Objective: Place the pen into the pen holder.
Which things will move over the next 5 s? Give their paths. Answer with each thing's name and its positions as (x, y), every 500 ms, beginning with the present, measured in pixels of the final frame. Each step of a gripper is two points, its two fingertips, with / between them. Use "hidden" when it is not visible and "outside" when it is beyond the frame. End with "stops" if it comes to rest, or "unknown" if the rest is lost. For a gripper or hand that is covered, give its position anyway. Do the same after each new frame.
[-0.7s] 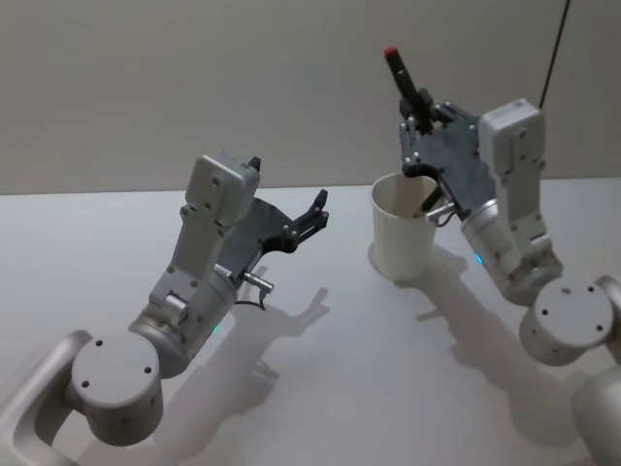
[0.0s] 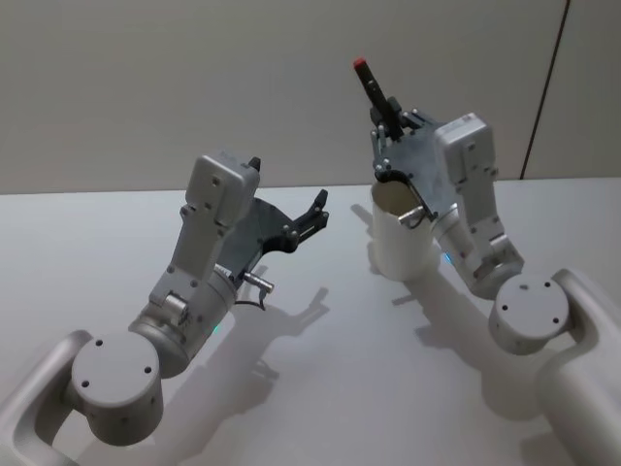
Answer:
black pen with red tip: (389, 118) hidden hidden hidden (420, 212) stops
robot's right gripper: (375, 107)/(386, 101) (369, 118)/(380, 112) (354, 127)/(388, 107) (345, 134)/(403, 100) (371, 118)/(434, 86) (409, 115)/(476, 87) (434, 140)/(501, 115) (463, 180)/(530, 158) (477, 214)/(544, 193) stops

